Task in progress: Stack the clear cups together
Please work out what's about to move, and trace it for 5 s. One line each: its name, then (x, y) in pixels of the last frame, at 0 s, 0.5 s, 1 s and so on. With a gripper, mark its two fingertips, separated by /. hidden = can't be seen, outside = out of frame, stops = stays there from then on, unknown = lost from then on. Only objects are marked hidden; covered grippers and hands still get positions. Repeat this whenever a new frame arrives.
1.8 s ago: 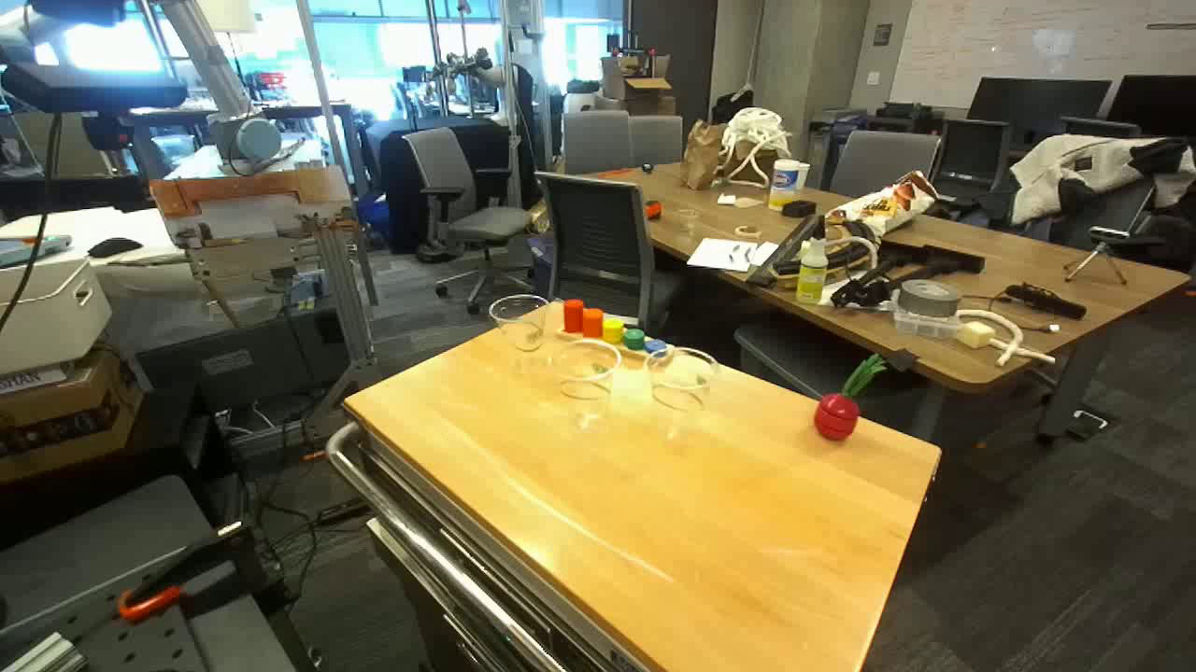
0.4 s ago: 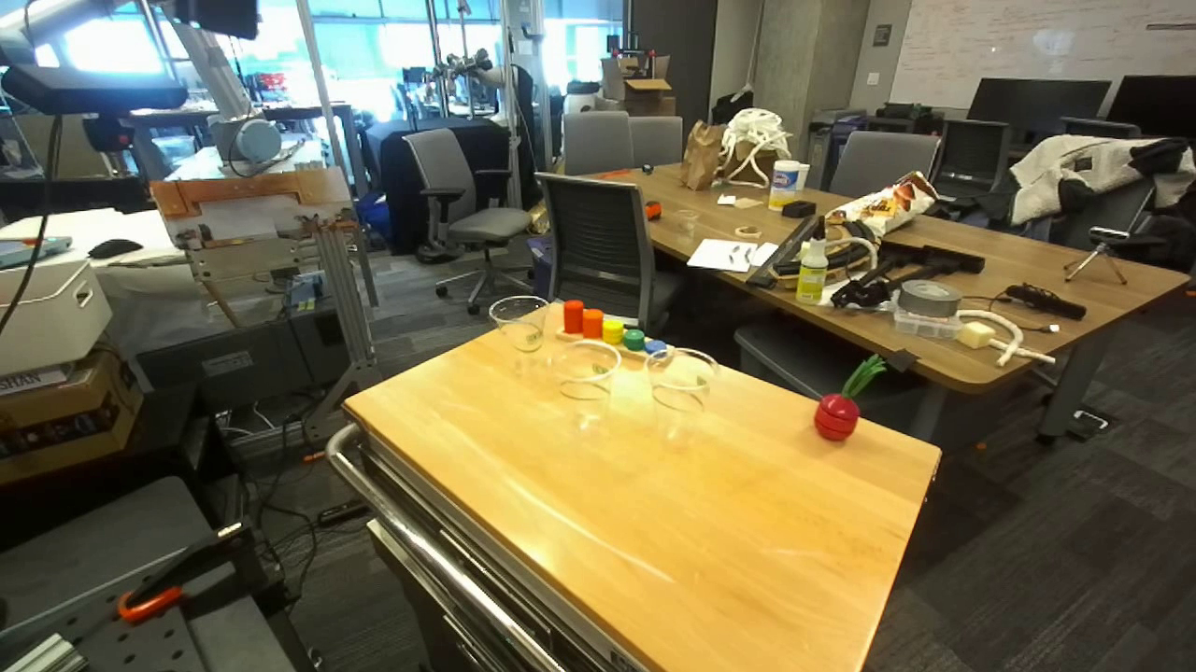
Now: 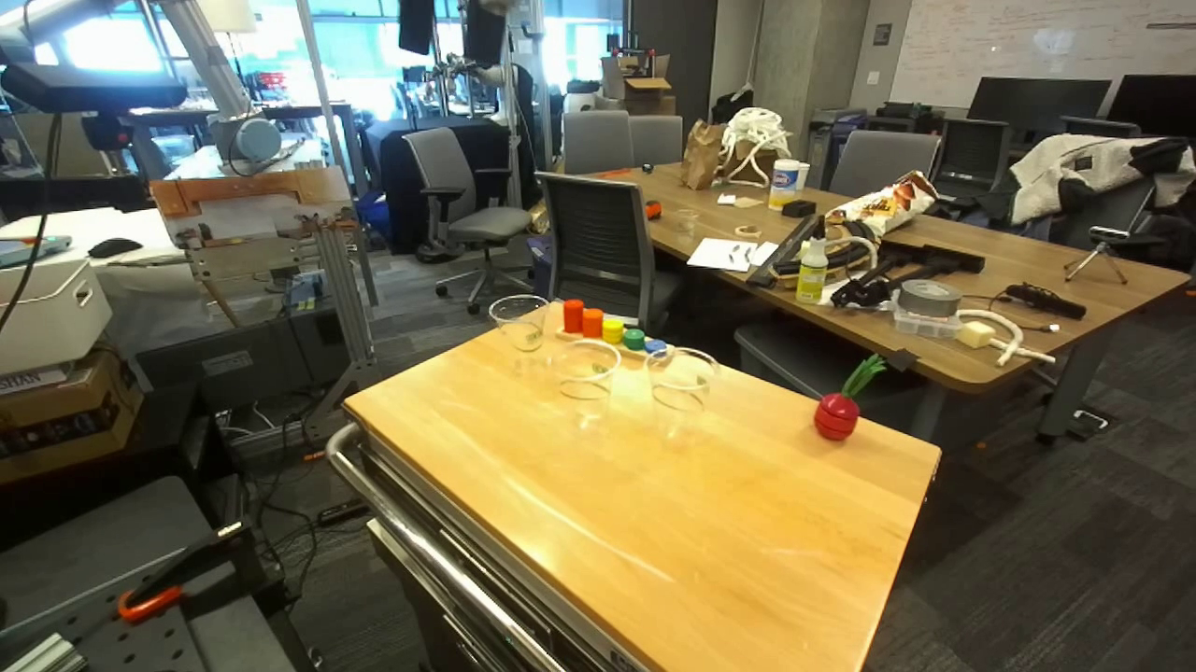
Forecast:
clear plastic cup: (678, 396) (678, 396) (678, 396) (678, 396) (678, 396) (678, 395) (678, 395) (678, 394) (685, 367) (694, 334) (675, 287)
gripper: (487, 62)/(421, 56) (671, 183)/(602, 164) (716, 268)/(658, 237) (740, 337)/(686, 299) (750, 369)/(698, 330) (742, 415)/(693, 372) (719, 430)/(684, 398) (704, 393)/(698, 387) (707, 381)/(704, 378) (717, 334)/(714, 330) (701, 276)/(699, 273)

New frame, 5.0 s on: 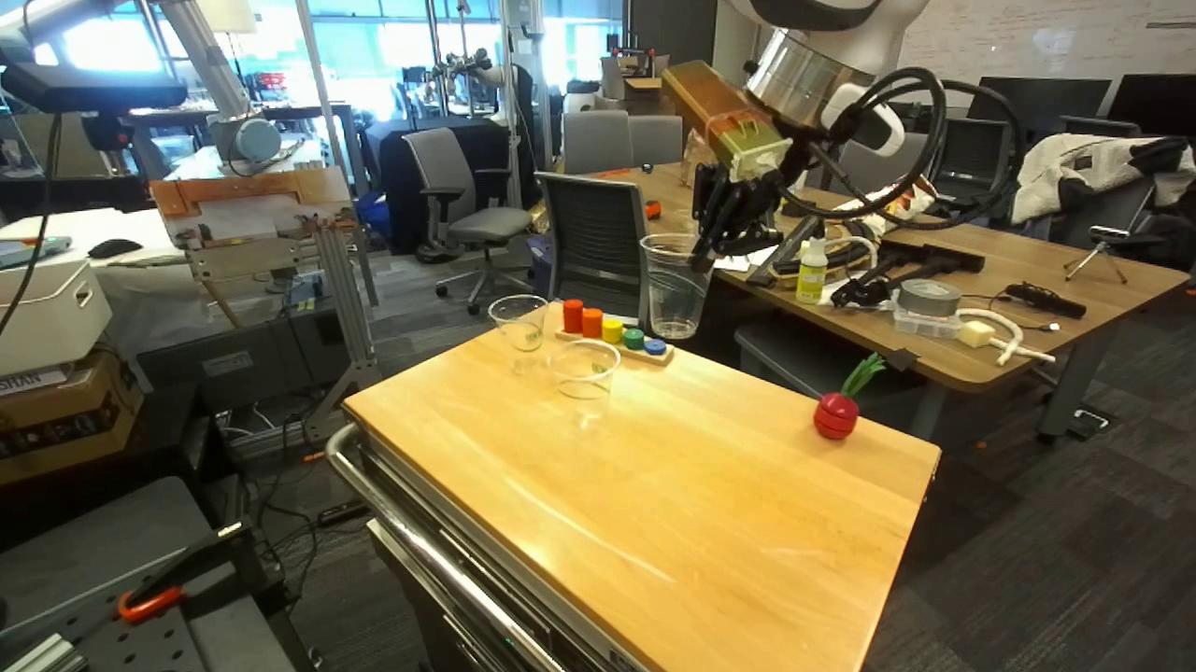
clear plastic cup: (675, 287) (612, 273) (571, 287) (542, 302) (560, 313) (575, 318) (580, 350) (585, 382) stops
gripper: (701, 276)/(699, 273) (633, 260)/(630, 256) (565, 285)/(563, 282) (561, 292)/(558, 288) (578, 303)/(576, 300) (595, 302)/(592, 298) (603, 320)/(600, 317) (617, 340)/(592, 307) (644, 334)/(595, 295) (593, 266)/(542, 241) (595, 269)/(544, 244)

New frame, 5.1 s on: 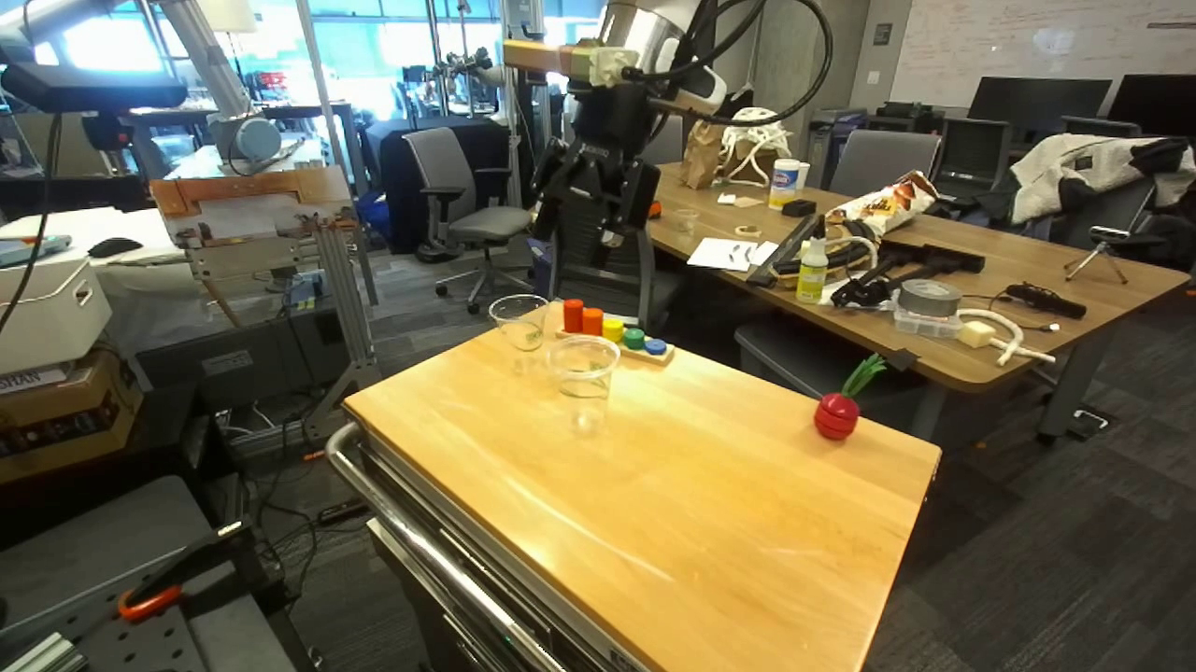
clear plastic cup: (523, 334) (523, 334) (523, 334) (523, 334) (525, 334) (534, 331) (542, 329) (568, 301) (608, 224) (619, 205) (603, 241)
gripper: (595, 269)/(544, 244) (595, 270)/(543, 245) (587, 252)/(536, 233) (556, 288)/(509, 274) (573, 328)/(533, 313) (564, 331)/(548, 324) (562, 320)/(560, 319) (584, 299)/(582, 298) (632, 218)/(630, 216) (643, 191)/(641, 190) (618, 221)/(616, 220)

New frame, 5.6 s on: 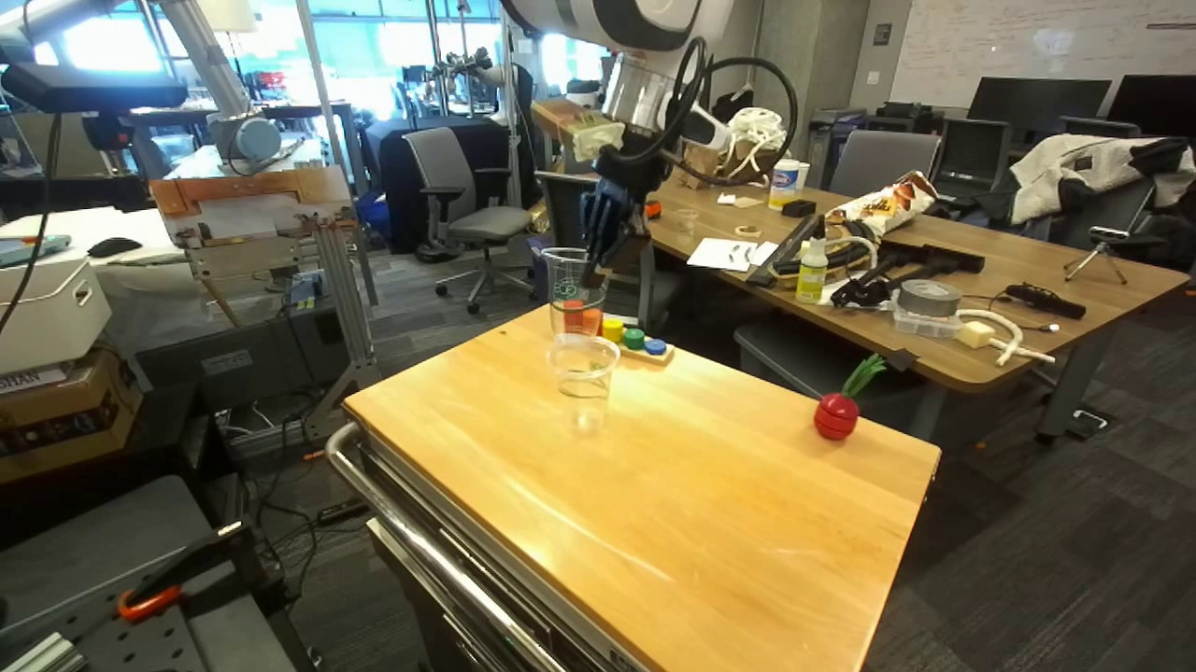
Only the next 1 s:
clear plastic cup: (577, 297) (582, 332) (587, 367)
gripper: (592, 290)/(591, 289) (595, 333)/(593, 331) (594, 358)/(574, 337)

